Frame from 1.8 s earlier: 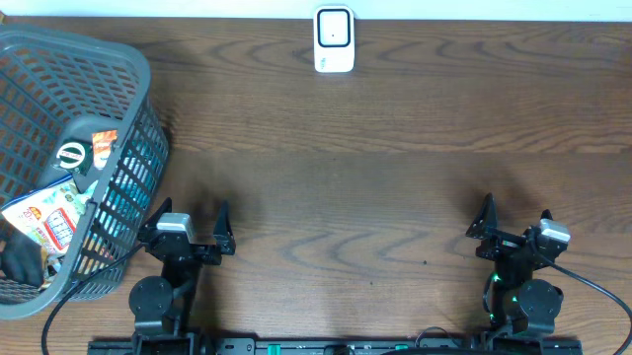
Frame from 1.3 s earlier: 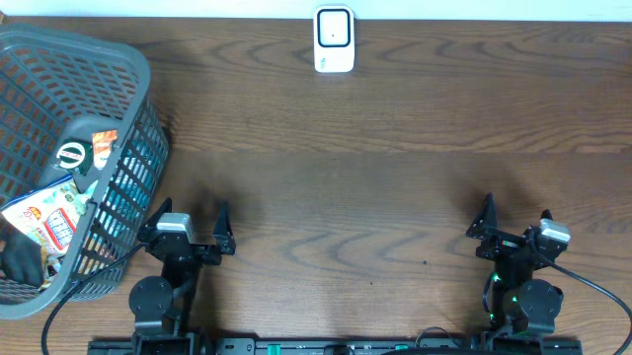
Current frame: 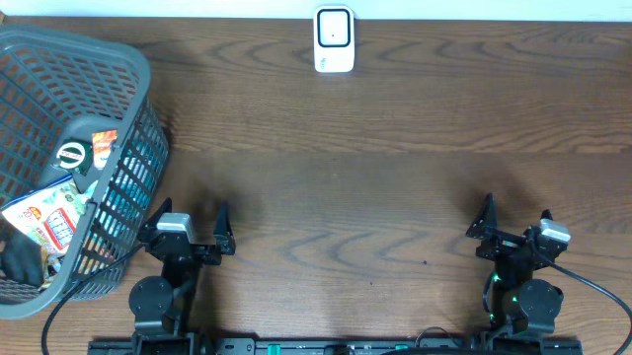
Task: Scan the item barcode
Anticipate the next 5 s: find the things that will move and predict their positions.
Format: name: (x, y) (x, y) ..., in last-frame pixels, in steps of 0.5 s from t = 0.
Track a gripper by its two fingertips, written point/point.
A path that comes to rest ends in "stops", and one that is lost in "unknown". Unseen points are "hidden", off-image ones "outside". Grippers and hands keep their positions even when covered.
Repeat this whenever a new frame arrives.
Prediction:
yellow snack bag: (54, 225) (54, 225) (54, 225) hidden (54, 225) (58, 224) (61, 223) (57, 223) (57, 138) (194, 175) (284, 238)
robot's left gripper: (174, 199)/(225, 203) (177, 197)/(228, 202) (165, 178)/(224, 189) (83, 126)/(158, 116) outside/(20, 150) (28, 247)/(60, 203) (47, 265)/(79, 225) (60, 251)/(68, 240) outside (211, 133)/(225, 128) (283, 171)/(299, 170)

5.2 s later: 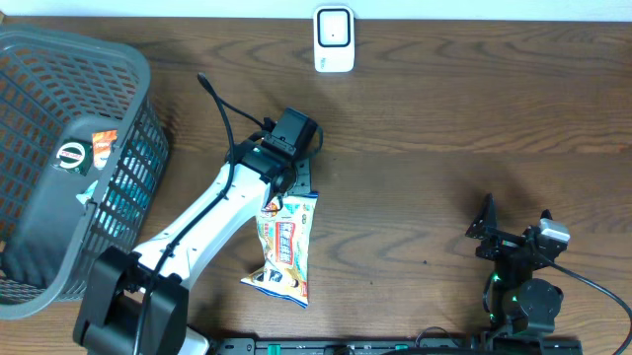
yellow snack bag: (283, 248) (283, 249) (280, 239) (280, 189) (282, 183) stops
teal packet: (92, 195) (92, 195) (92, 195) (92, 195) (92, 195) hidden hidden hidden (94, 214) (92, 215) hidden
robot's left gripper: (279, 180)/(296, 180) (245, 214)/(293, 214) (283, 236)/(291, 236) (275, 184)/(296, 182) (200, 93)/(259, 87) (31, 186)/(67, 136) (86, 228)/(110, 184) (95, 222)/(115, 190) (93, 228)/(103, 212) (30, 228)/(49, 182) (82, 247)/(100, 204)

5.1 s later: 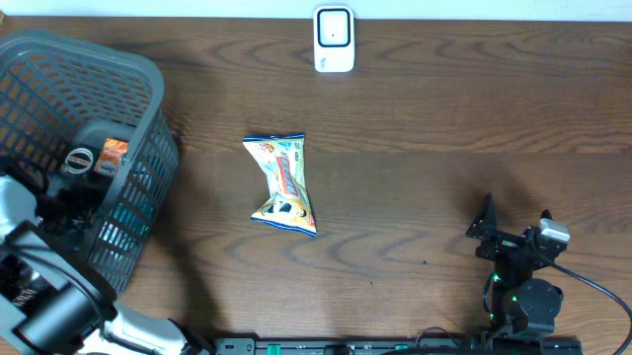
teal packet: hidden hidden (75, 219) (74, 225) (75, 224) (78, 222) (79, 218) (85, 208) (116, 171) (148, 133) (260, 128)
robot's left gripper: (90, 250)/(108, 208) (98, 235)/(103, 222) (37, 206)/(42, 192) (14, 204)/(32, 153) (46, 235)/(61, 184) (62, 253)/(74, 209) (62, 253)/(69, 211) (64, 233)/(67, 224) (67, 222)/(69, 217) (75, 124)/(77, 118) (299, 120)/(305, 118)

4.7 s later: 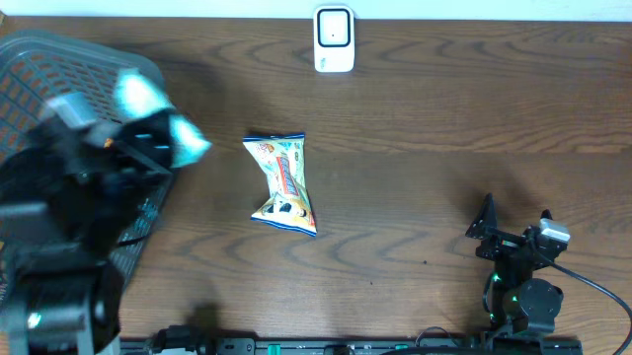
teal packet: (160, 118) (327, 135) (326, 159) (325, 174) stops
robot's left gripper: (177, 117)/(181, 113) (323, 139)/(329, 138) (317, 167)/(322, 165) (299, 171)/(341, 162) (124, 115)/(182, 82) (56, 180)/(91, 133) (68, 180)/(92, 138) (78, 178)/(99, 139) (75, 177)/(93, 138) (79, 179)/(93, 149) (77, 182)/(90, 162)

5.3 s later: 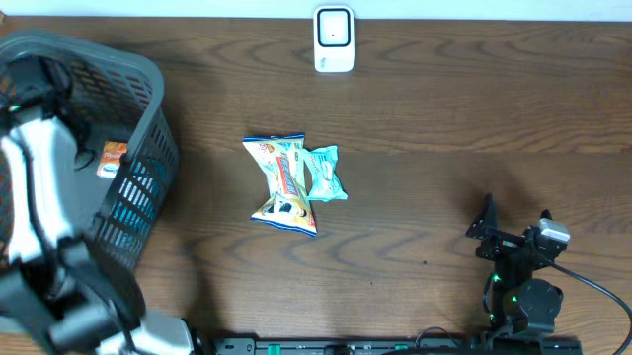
robot's left gripper: (47, 166)/(60, 142) (150, 110)/(171, 87) (325, 136)/(352, 128) (349, 182)/(372, 179) (340, 147)/(389, 153) (111, 111)/(174, 81) (75, 168)/(106, 124) (99, 181)/(126, 144) (110, 182)/(131, 150) (116, 173)/(126, 159) (73, 183)/(96, 144)

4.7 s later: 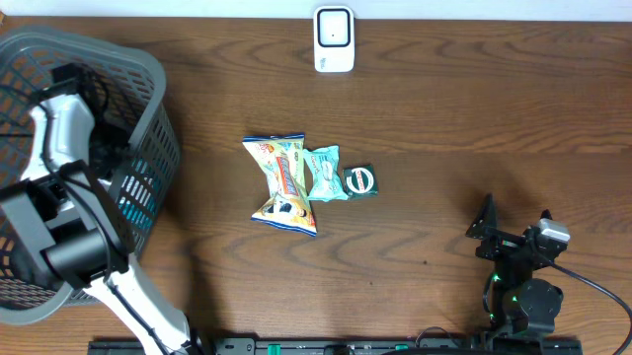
small orange packet: hidden hidden hidden (111, 170) (85, 158) hidden hidden hidden hidden (385, 169) (385, 169)
robot's left gripper: (107, 177)/(117, 163) (74, 186)/(98, 144) (90, 187)/(112, 147) (101, 182)/(114, 159) (68, 173)/(81, 150) (164, 105)/(185, 86) (347, 126)/(372, 129) (380, 164)/(399, 177) (371, 118)/(406, 151) (173, 69)/(243, 72) (47, 196)/(43, 133)

